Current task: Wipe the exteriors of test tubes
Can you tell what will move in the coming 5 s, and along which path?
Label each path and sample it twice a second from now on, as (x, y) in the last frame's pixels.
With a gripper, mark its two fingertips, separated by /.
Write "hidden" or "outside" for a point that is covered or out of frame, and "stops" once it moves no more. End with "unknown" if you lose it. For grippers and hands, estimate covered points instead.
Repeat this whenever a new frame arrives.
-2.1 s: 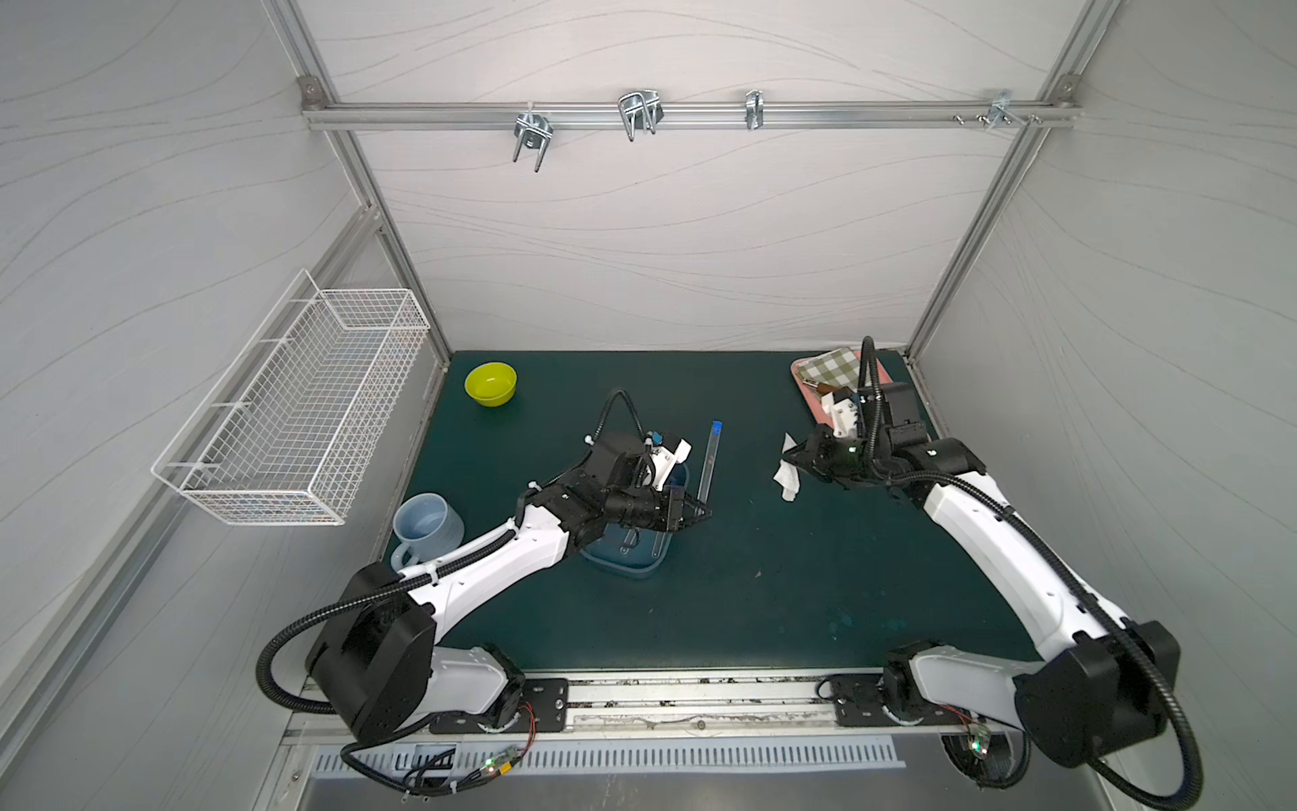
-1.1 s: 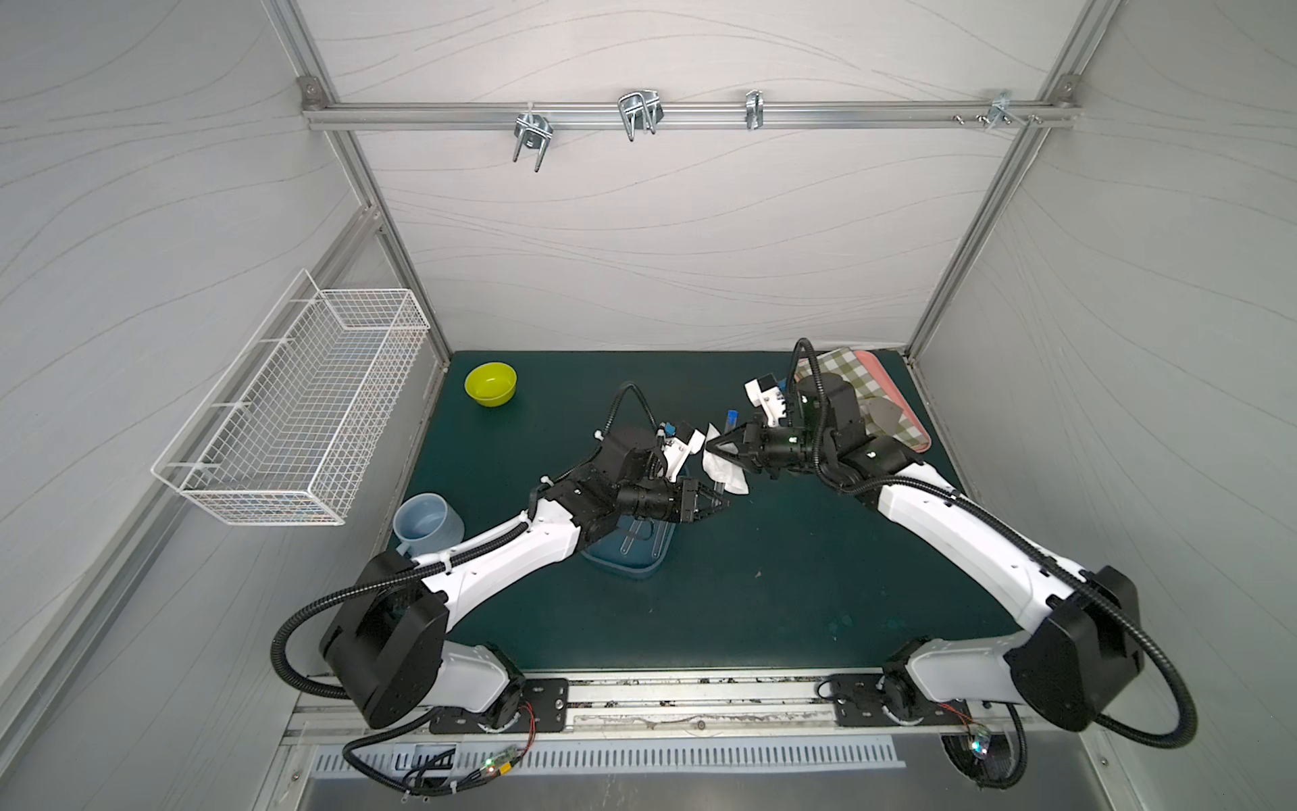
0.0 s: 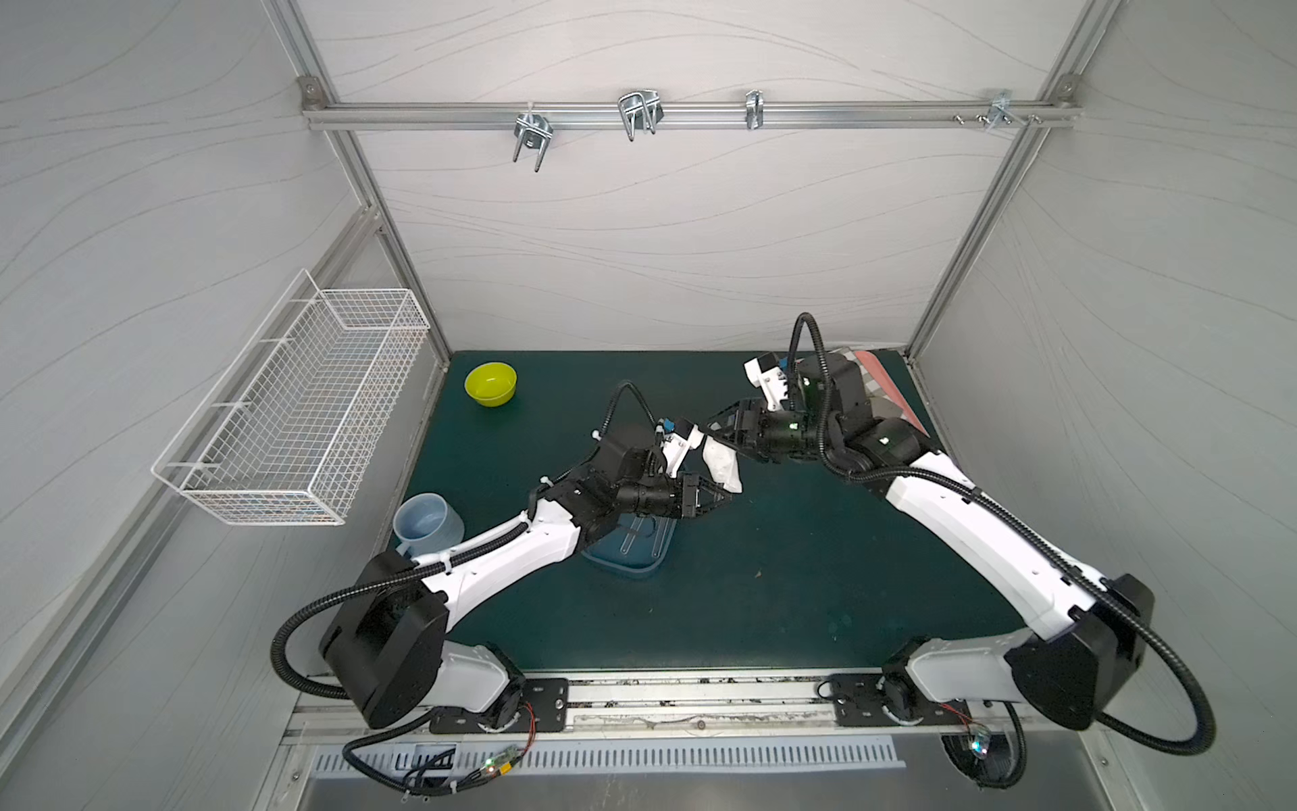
white wipe: (722, 464) (719, 454) (719, 452) (716, 456) (713, 458) (710, 456) (719, 416) (713, 442) (709, 442) (711, 423) (710, 416)
right gripper: (705, 426)/(707, 436) (710, 452)/(712, 462) (708, 462)/(712, 474) (706, 467)/(710, 479) (703, 468)/(707, 481) (700, 468)/(704, 481) (709, 416)/(711, 426) (701, 446)/(703, 456) (697, 448)/(699, 458) (700, 428)/(703, 438) (698, 422)/(700, 432)

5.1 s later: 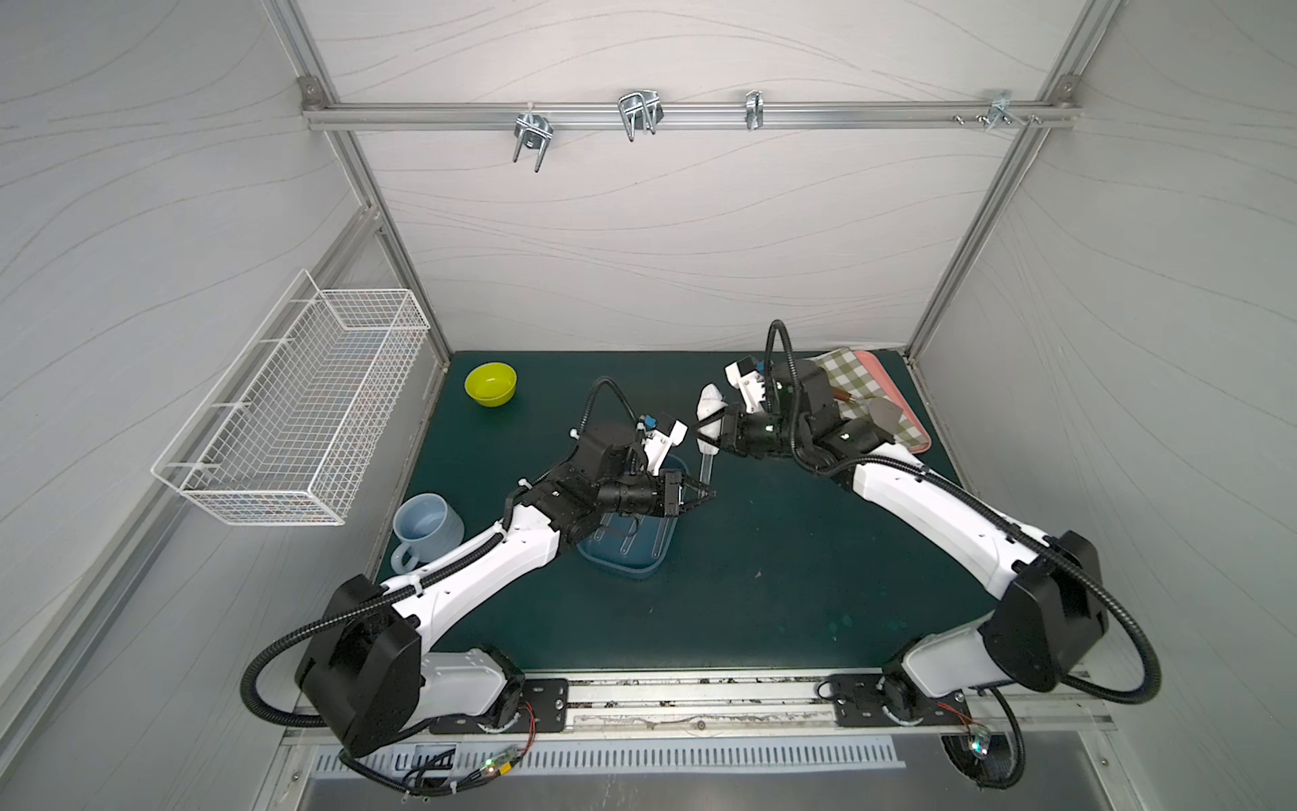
white wipe: (709, 416) (707, 431) (708, 427) (703, 441) (703, 429) (698, 449) (699, 450) (698, 445) (698, 438) (698, 450) (703, 423)
right gripper: (697, 422)/(699, 432) (695, 437)/(697, 447) (696, 433)/(698, 443) (691, 449)/(693, 459) (691, 432)/(693, 443) (689, 446)/(691, 457) (701, 434)/(703, 443) (697, 433)/(699, 441) (690, 434)/(692, 443) (688, 449)/(690, 459) (691, 421)/(693, 431)

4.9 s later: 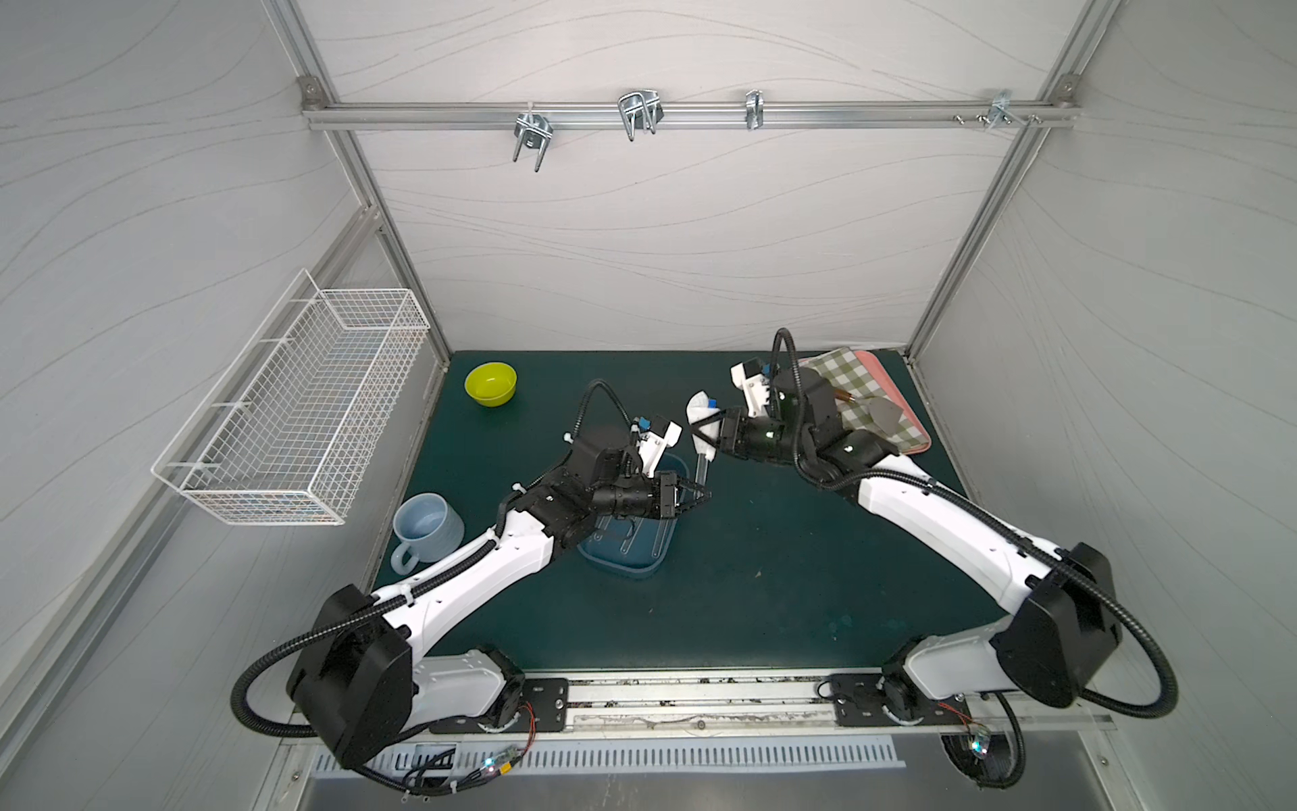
white wipe: (703, 424) (703, 420) (695, 462) (705, 417) (698, 452) (700, 432) (703, 412) (695, 452) (696, 444) (702, 423) (694, 459)
right gripper: (691, 422)/(693, 432) (691, 416)/(693, 426) (683, 462)/(685, 472) (695, 414)/(697, 422) (685, 452)/(687, 460) (687, 431)/(689, 439) (689, 410)/(691, 418) (680, 448)/(682, 458) (680, 440)/(682, 450) (688, 420)/(690, 430) (680, 456)/(682, 466)

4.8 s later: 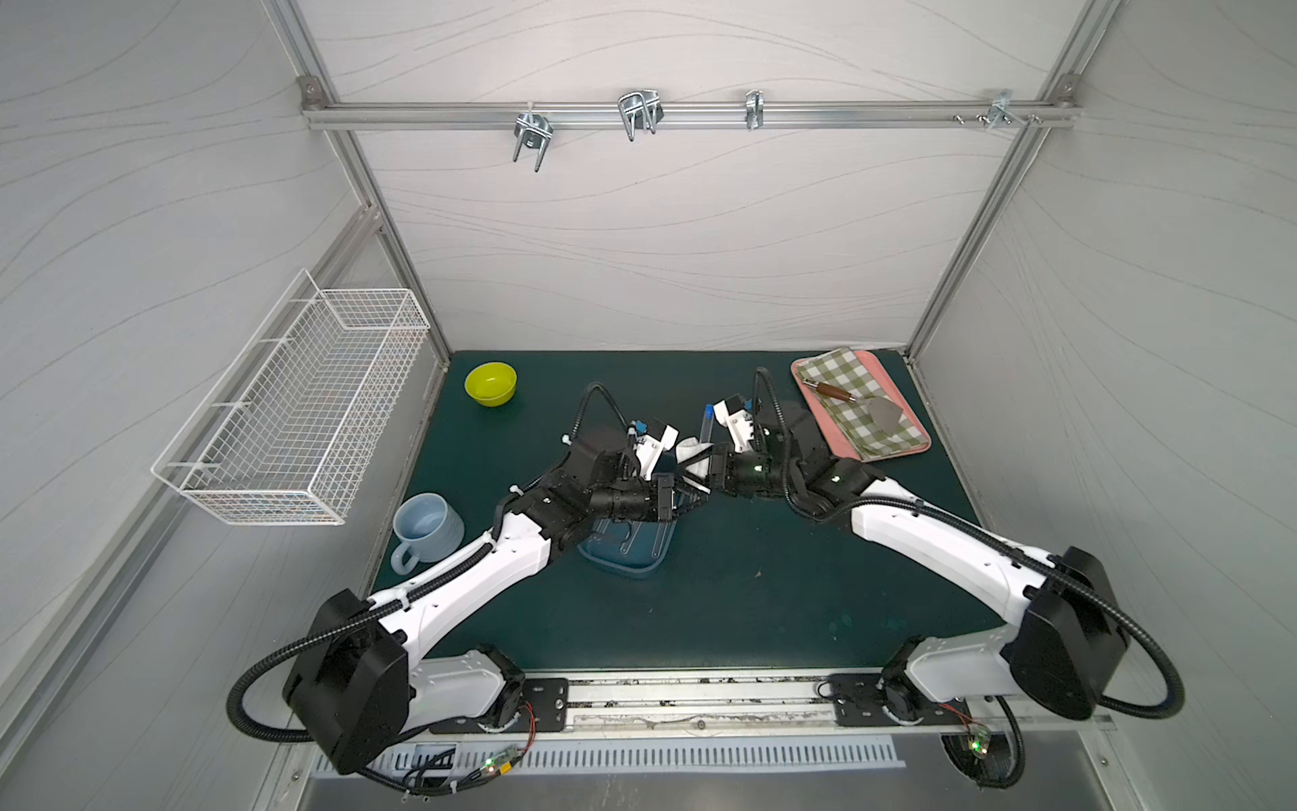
blue-capped test tube: (701, 450) (703, 445) (713, 451) (707, 478) (700, 490) (694, 496) (685, 504) (680, 508) stops
white wipe: (693, 464) (696, 451) (707, 450) (701, 478) (694, 489) (688, 495) (679, 502) stops
left gripper: (701, 493)/(701, 503) (701, 486)/(701, 498) (680, 478)/(677, 492) (672, 460)/(669, 473) stops
right gripper: (679, 462)/(681, 472) (682, 447)/(684, 457) (693, 447)/(695, 457) (687, 477)/(689, 486) (680, 489)/(682, 498) (673, 495)/(675, 504) (664, 504)/(666, 512) (659, 510)/(661, 518) (660, 493)/(662, 501) stops

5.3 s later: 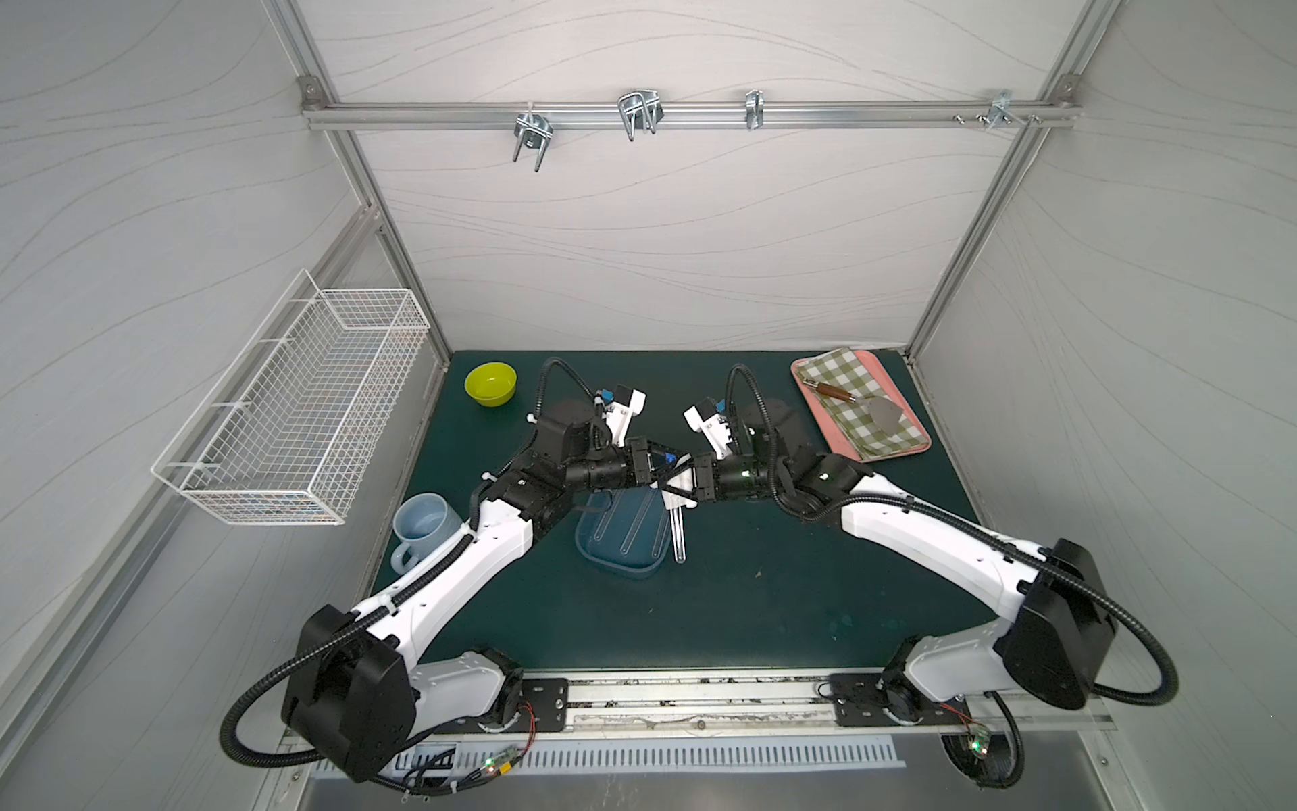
blue-capped test tube: (675, 507) (674, 508) (673, 507) (675, 507) (675, 504) (671, 492) (674, 494) (672, 493) (660, 488) (642, 490) (620, 499)
white wipe: (677, 483) (671, 501) (673, 486) (670, 503) (675, 507) (669, 501) (678, 502) (699, 510) (738, 509) (781, 509) (783, 518)
left gripper: (677, 456)/(677, 466) (674, 457)/(674, 467) (673, 454)/(673, 464) (673, 456)/(673, 466) (672, 453)/(672, 463) (664, 441)/(664, 451) (662, 445)/(662, 455) (658, 445)/(658, 455) (651, 438)/(651, 449) (642, 441)/(640, 450) (632, 456)/(623, 462)
right gripper: (659, 478)/(661, 487) (656, 500)/(658, 508) (654, 484)/(656, 492) (653, 503)/(655, 511) (659, 505)/(661, 513) (655, 500)/(657, 508) (664, 501)/(666, 509) (684, 508)/(686, 516) (723, 505)/(725, 513) (767, 503)/(769, 511) (769, 512)/(771, 520)

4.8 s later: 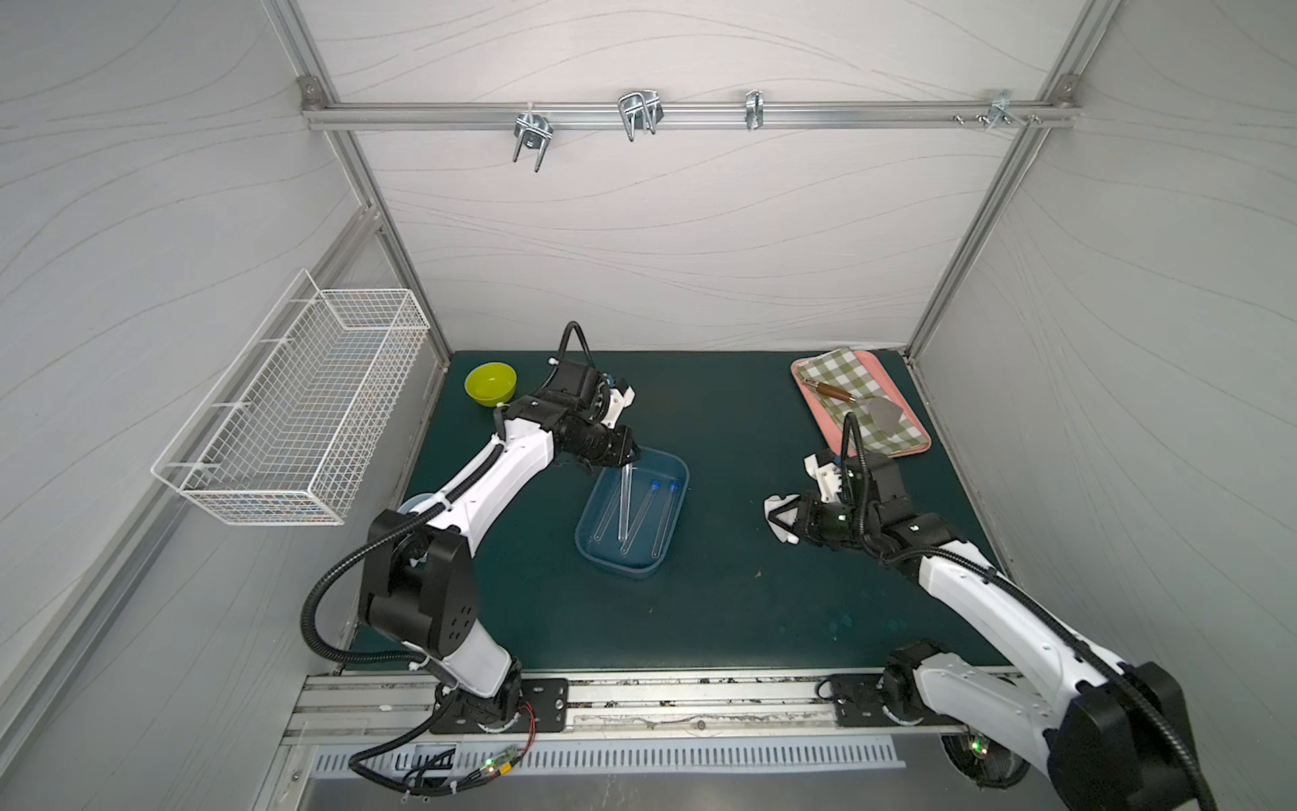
white wipe: (782, 517) (784, 519) (788, 521) (790, 523) (790, 525) (785, 532) (791, 535) (799, 537) (807, 539) (853, 539) (845, 537)
left gripper: (634, 450)/(626, 458) (630, 462)/(620, 466) (634, 470)/(624, 472) (638, 472)/(628, 472) (638, 474)/(628, 472) (642, 473)/(627, 471) (623, 465)/(611, 469) (600, 455)/(591, 468) (576, 446)/(571, 467) (547, 446)/(545, 472) (543, 448)/(543, 474)
right gripper: (768, 511)/(770, 519) (770, 513)/(772, 521) (774, 515)/(776, 523) (776, 517)/(778, 525) (776, 519)/(778, 527) (771, 526)/(773, 534) (779, 522)/(782, 533) (790, 515)/(795, 529) (800, 508)/(808, 526) (823, 487)/(837, 507) (809, 487)/(823, 507)

